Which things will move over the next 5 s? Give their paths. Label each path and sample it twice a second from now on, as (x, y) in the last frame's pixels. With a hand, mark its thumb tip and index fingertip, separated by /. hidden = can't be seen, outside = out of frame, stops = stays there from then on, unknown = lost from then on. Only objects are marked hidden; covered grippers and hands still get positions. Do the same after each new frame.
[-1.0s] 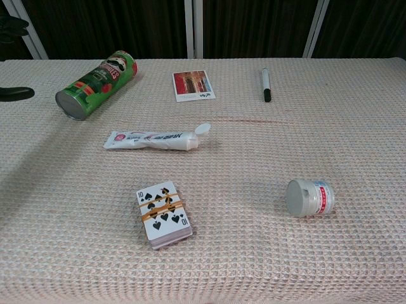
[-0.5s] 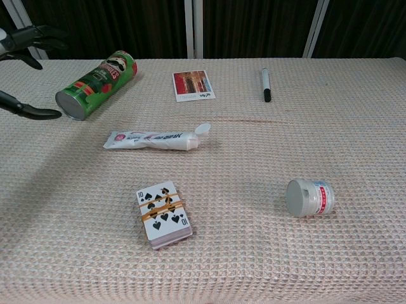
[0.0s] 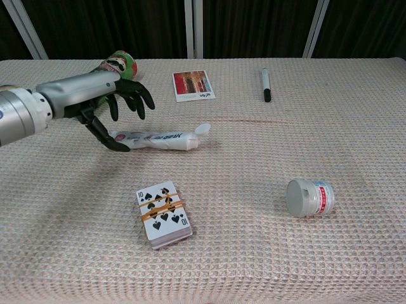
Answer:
white toothpaste tube with flip cap: (156, 140) (156, 140) (155, 139) (159, 136) (182, 111) (225, 84) (244, 72) (245, 62) (246, 51) (249, 44) (250, 43)
left robot hand: (129, 150)/(154, 108) (138, 150)/(155, 122) (137, 148)/(149, 129) (143, 144)/(150, 127) (167, 120)/(171, 102) (208, 98)/(208, 79) (229, 87)/(228, 67) (230, 77)/(228, 57) (231, 66)/(227, 46) (233, 59)/(230, 39) (235, 59)/(231, 37)

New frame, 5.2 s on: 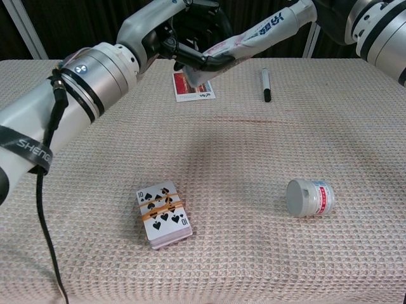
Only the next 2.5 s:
white toothpaste tube with flip cap: (249, 44) (244, 42) (237, 40) (209, 58) (168, 97) (159, 146)
left robot hand: (235, 59)/(232, 37) (239, 57)/(230, 35) (243, 52)/(228, 32) (219, 70)/(205, 51) (173, 100)/(167, 79) (153, 92)/(159, 47)

